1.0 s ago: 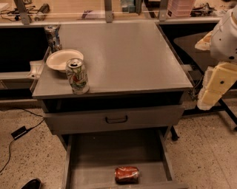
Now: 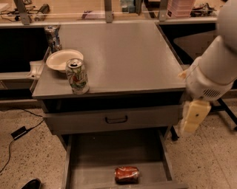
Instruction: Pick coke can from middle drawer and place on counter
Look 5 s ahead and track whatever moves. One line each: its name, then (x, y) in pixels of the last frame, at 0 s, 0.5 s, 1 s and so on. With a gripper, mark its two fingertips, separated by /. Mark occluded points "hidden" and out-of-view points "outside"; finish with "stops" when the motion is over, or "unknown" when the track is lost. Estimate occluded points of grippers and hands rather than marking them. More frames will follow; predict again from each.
robot gripper with yellow fingers: (184, 133)/(179, 76) (180, 154)/(168, 101) (183, 161)/(165, 109) (166, 168)/(152, 118) (149, 177)/(139, 130) (146, 177)/(137, 134) (136, 176)/(130, 148) (133, 183)/(128, 155) (130, 184)/(126, 160) (128, 184)/(125, 162) (126, 183)/(123, 165)

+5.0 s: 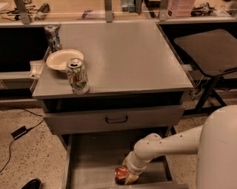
red coke can: (127, 174) (127, 171) (129, 165) (143, 142) (159, 117) (167, 93) (165, 72) (158, 60) (153, 52) (152, 52) (151, 55)
robot gripper with yellow fingers: (126, 183)/(123, 165) (127, 179)/(124, 163) (130, 174)/(126, 157) (144, 152)/(140, 133) (161, 126)/(155, 107) (170, 103)/(162, 84) (166, 81)/(159, 63) (156, 68)/(153, 51) (148, 59)/(150, 44) (147, 59)/(150, 45) (147, 61)/(150, 47)

